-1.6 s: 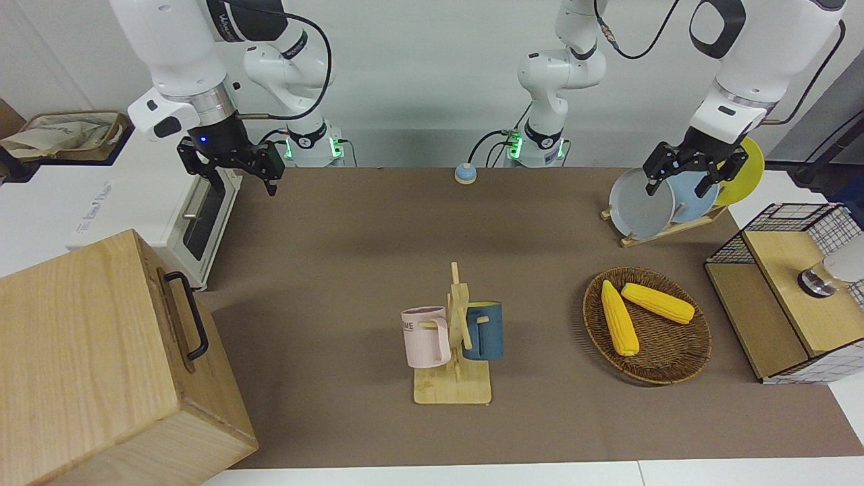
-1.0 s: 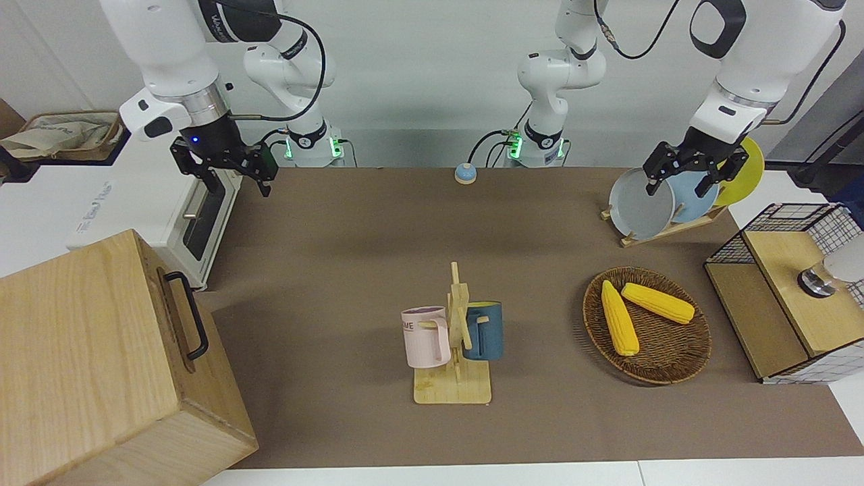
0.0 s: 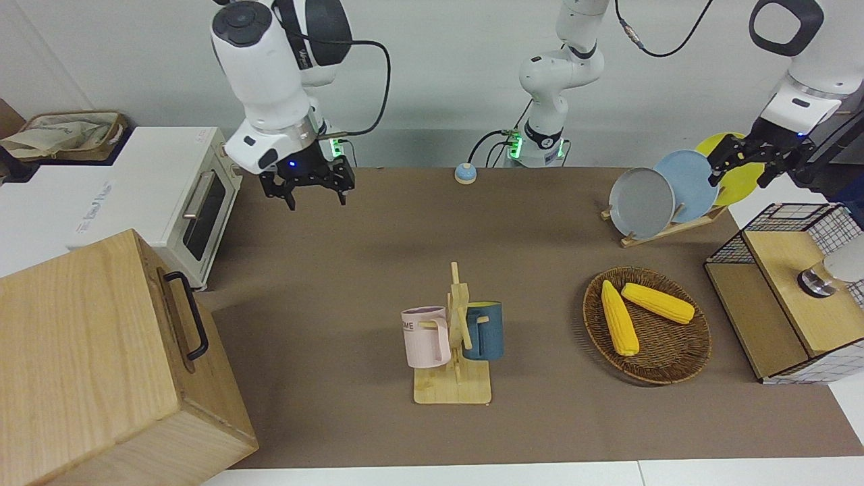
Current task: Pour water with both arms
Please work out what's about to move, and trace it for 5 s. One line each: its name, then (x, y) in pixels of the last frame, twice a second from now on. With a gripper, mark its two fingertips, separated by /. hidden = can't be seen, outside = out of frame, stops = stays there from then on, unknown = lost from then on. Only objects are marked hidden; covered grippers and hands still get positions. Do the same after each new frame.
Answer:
pink mug: (425, 336) (425, 336) (425, 336) (425, 336) (425, 337) (425, 340) (424, 342) (414, 342) (393, 333) (371, 312) (348, 292)
left gripper: (292, 209)/(343, 204) (331, 256)/(381, 247) (365, 300)/(413, 287) (371, 325)/(415, 311) (381, 334)/(410, 318) (392, 336)/(405, 321) (397, 335)/(402, 325) (387, 334)/(393, 324) (367, 324)/(373, 315) (347, 304)/(354, 296) (327, 283)/(335, 277)
right gripper: (711, 184)/(761, 186) (754, 183)/(800, 190) (794, 184)/(837, 195) (817, 201)/(853, 210) (835, 233)/(863, 239) (840, 250)/(863, 256) (834, 259)/(863, 264) (834, 264)/(863, 267) (840, 265)/(863, 266) (846, 259)/(863, 261) (852, 254)/(863, 255)

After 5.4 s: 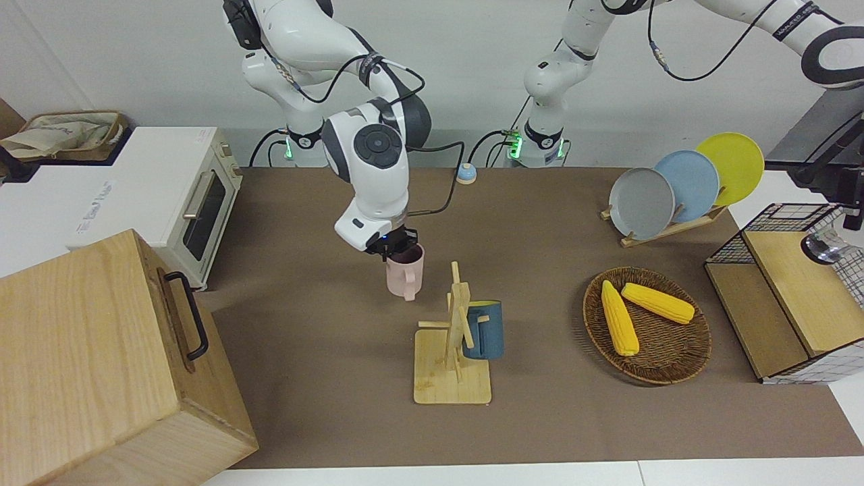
pink mug: (404, 271) (464, 245) (504, 242) (507, 246) (510, 250) stops
white bottle with metal base: (842, 234) (816, 213) (757, 201) (711, 197) (665, 192) (621, 188) (595, 188) (565, 191) (539, 195) (531, 200) (531, 206)
left gripper: (386, 261)/(396, 255) (449, 235)/(459, 231) (489, 231)/(497, 228) (466, 223)/(487, 222) (443, 214)/(477, 216) (414, 206)/(460, 210) (302, 198)/(354, 200) (236, 177)/(288, 179) (225, 175)/(278, 178) stops
right gripper: (851, 229)/(863, 231) (798, 219)/(830, 219) (736, 209)/(772, 208) (692, 203)/(728, 203) (647, 196)/(683, 198) (605, 190)/(640, 193) (579, 188)/(613, 192) (551, 188)/(583, 192) (525, 193)/(556, 196) (517, 199)/(549, 201) (515, 205)/(548, 207)

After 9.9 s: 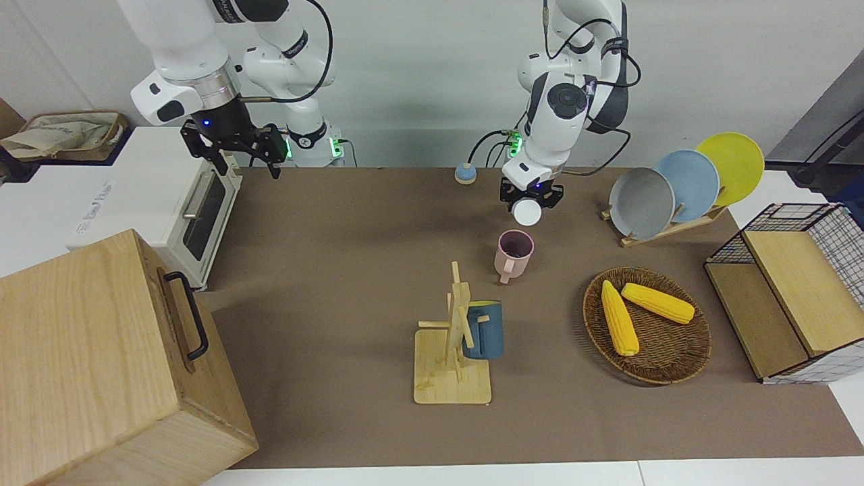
white bottle with metal base: (527, 211) (538, 206) (582, 215) (674, 214) (758, 215) (791, 227) (824, 239) (849, 252) (842, 258) (837, 259) (834, 261)
right gripper: (510, 209)/(543, 211) (521, 207)/(555, 209) (564, 220)/(599, 220) (654, 223)/(690, 221) (737, 226)/(772, 224) (780, 231)/(805, 231) (823, 235)/(837, 238) (855, 242)/(863, 248) (840, 253)/(862, 256) (831, 258)/(860, 259) (829, 257)/(861, 260)

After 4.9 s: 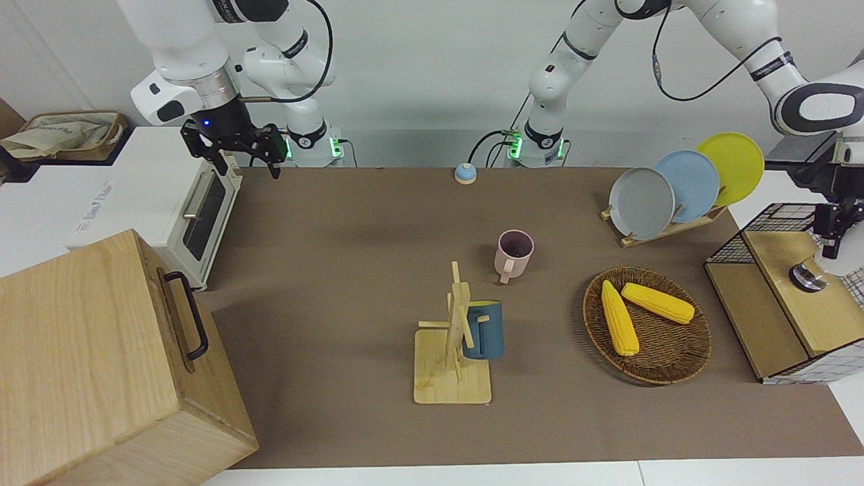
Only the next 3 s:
right gripper: (829, 258)/(861, 261) (830, 250)/(863, 253) (809, 224)/(849, 228) (785, 198)/(832, 203) (730, 191)/(779, 191) (682, 185)/(728, 186) (655, 181)/(702, 184)

